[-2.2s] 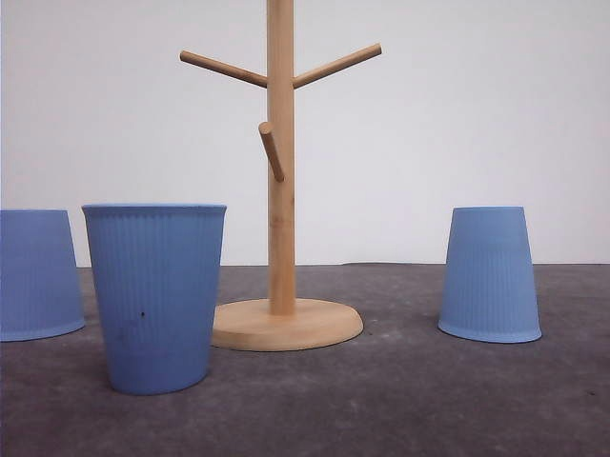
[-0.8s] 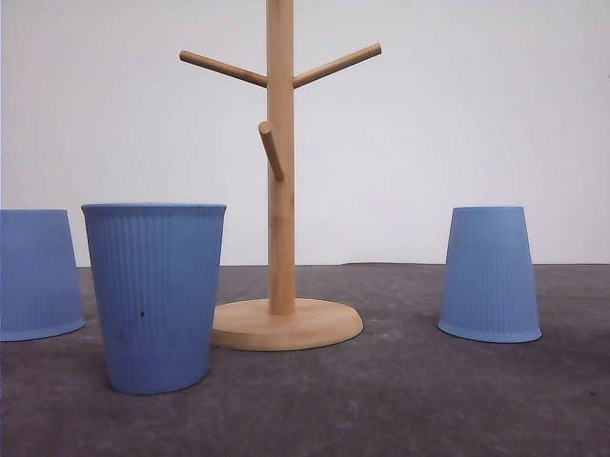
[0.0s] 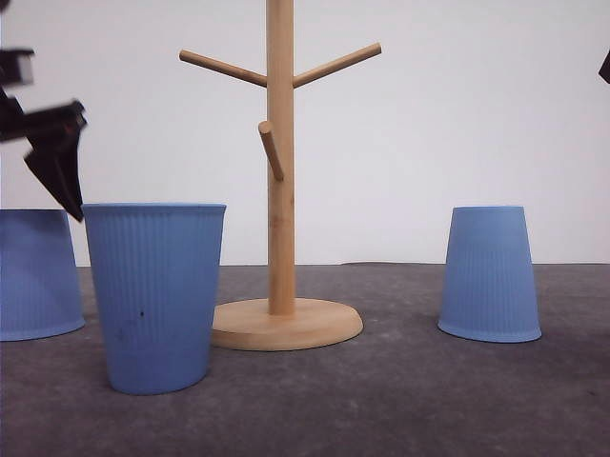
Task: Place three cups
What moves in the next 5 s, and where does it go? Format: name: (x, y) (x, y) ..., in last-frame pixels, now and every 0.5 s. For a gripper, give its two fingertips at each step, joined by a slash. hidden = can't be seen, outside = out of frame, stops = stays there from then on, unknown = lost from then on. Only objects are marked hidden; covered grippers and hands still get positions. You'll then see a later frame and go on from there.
blue ribbed cup: (30, 275) (30, 275) (43, 221) (70, 124) (101, 43) (157, 69) (196, 90) (198, 97) stops
left gripper: (81, 221)/(0, 228) (76, 265)/(0, 268) (81, 203)/(17, 221) (97, 94)/(50, 138) (117, 4)/(85, 70) (173, 31)/(139, 98) (214, 49)/(177, 122) (204, 40)/(157, 124) (144, 33)/(82, 112) (73, 64)/(5, 122) (72, 69)/(3, 126)
right gripper: (601, 77)/(608, 109) (602, 77)/(608, 109) (600, 74)/(608, 106) (594, 67)/(608, 99) (589, 60)/(608, 93) (583, 54)/(608, 87) (579, 49)/(608, 83) (579, 49)/(608, 83) (565, 73)/(608, 103) (517, 144)/(596, 168) (445, 220)/(530, 241)

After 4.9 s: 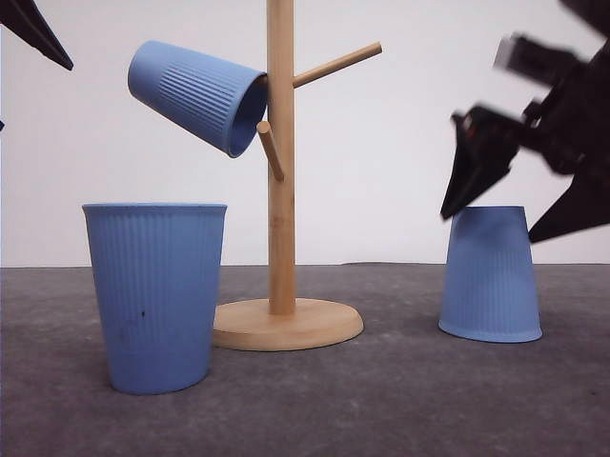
blue ribbed cup: (490, 275) (500, 254) (524, 45) (434, 36) (390, 68) (365, 87) (364, 88) (364, 89) (364, 89) (364, 89) hidden
blue ribbed cup: (155, 295) (155, 295) (155, 295) (155, 295) (155, 295) (155, 295) (155, 295) (155, 295) (163, 289) (231, 228) (421, 90)
left gripper: (72, 69)/(4, 126) (70, 72)/(1, 126) (70, 72)/(1, 126) (71, 70)/(2, 124) (72, 68)/(3, 123) (72, 68)/(4, 122) (72, 68)/(3, 124) (100, 124)/(19, 183) (143, 205)/(57, 264) (204, 212)/(163, 253) (380, 130)/(370, 171)
right gripper: (443, 218)/(529, 240) (455, 234)/(534, 248) (496, 8)/(545, 69) (419, 0)/(446, 70) (378, 26)/(406, 102) (349, 36)/(380, 123) (354, 47)/(387, 145) (412, 93)/(469, 185) (493, 131)/(577, 217) (532, 81)/(594, 192) (531, 6)/(549, 159)

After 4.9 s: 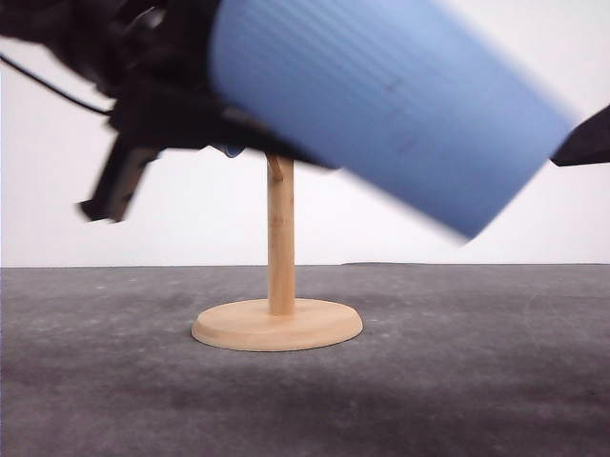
blue ribbed cup: (196, 96) (196, 96) (193, 99) (189, 103) (190, 105) (191, 105) (192, 105) (191, 104) (187, 101) (170, 90) (160, 83)
blue ribbed cup: hidden (364, 89) (356, 87) (343, 84) hidden hidden (337, 80) (338, 80) (339, 81) (339, 86) (339, 90)
blue ribbed cup: (389, 90) (507, 68) (535, 33) (480, 48) (358, 86) (278, 96) (212, 106) (214, 146) (224, 151) (251, 157) (264, 161)
wooden cup rack: (280, 176) (280, 176) (274, 176) (265, 175) (262, 175) (261, 175) (261, 175) (261, 175) (260, 175) (255, 178) (251, 179)
left gripper: (353, 129)/(338, 169) (458, 93)/(462, 155) (444, 20)/(448, 137) (296, 20)/(289, 116) (118, 70)/(112, 19) (67, 78)/(41, 59) (49, 75)/(0, 129) stops
right gripper: (534, 10)/(552, 160) (524, 0)/(541, 152) (530, 0)/(545, 146) (465, 8)/(493, 159) (282, 27)/(332, 184) (222, 29)/(233, 171) (194, 33)/(155, 154) (199, 77)/(163, 193) (209, 82)/(173, 198) (231, 89)/(196, 203) (240, 90)/(209, 207)

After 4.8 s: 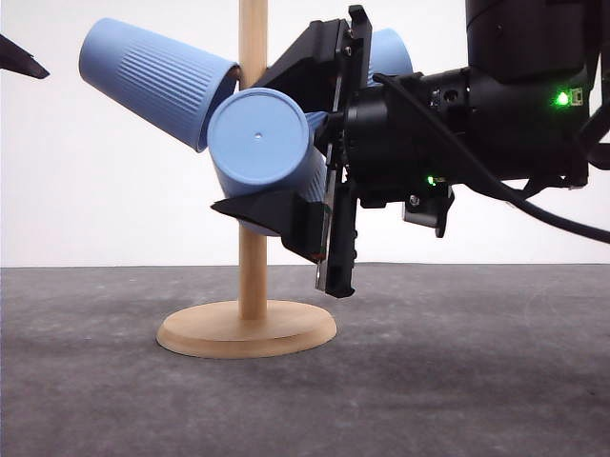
blue ribbed cup: (267, 160) (259, 163) (253, 165) (249, 167) (247, 172) stops
left gripper: (50, 75)/(0, 129) (49, 75)/(0, 129) (49, 75)/(0, 129) (49, 75)/(0, 129) (49, 75)/(0, 129) (58, 39)/(0, 91) (65, 14)/(0, 67) outside outside outside outside
right gripper: (244, 93)/(211, 207) (232, 83)/(207, 209) (224, 71)/(204, 205) (225, 52)/(202, 187) (218, 29)/(193, 169) (321, 57)/(315, 194) (419, 91)/(431, 208) (490, 121)/(515, 198) (561, 150)/(599, 187) (570, 153)/(608, 185) (569, 152)/(608, 184)

